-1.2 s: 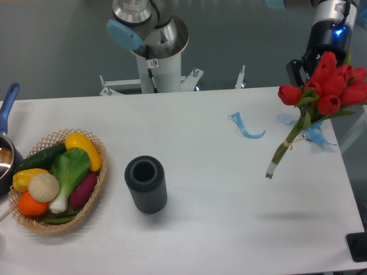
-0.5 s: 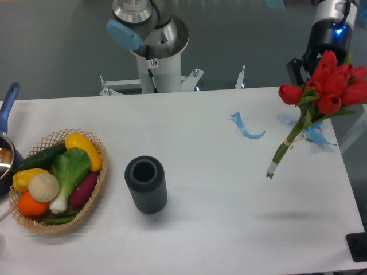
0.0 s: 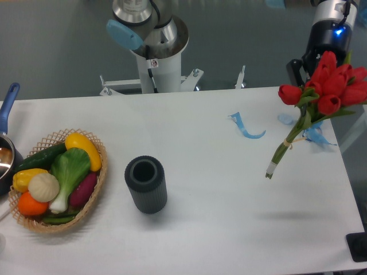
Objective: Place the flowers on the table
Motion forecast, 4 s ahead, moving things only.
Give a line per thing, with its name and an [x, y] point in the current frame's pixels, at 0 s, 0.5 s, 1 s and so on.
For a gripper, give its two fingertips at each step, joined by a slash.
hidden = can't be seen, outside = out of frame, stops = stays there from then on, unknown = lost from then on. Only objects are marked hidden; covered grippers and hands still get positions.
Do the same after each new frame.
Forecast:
red tulip bouquet: [322, 100] [324, 107] [325, 113] [306, 149] [284, 189] [265, 217] [247, 227] [254, 239] [252, 239]
gripper: [315, 116]/[307, 114] [314, 118]/[307, 116] [320, 127]/[313, 126] [305, 148]/[298, 147] [291, 177]/[285, 177] [276, 203]/[270, 202] [254, 216]/[249, 214] [266, 220]/[234, 209] [296, 189]/[257, 183]

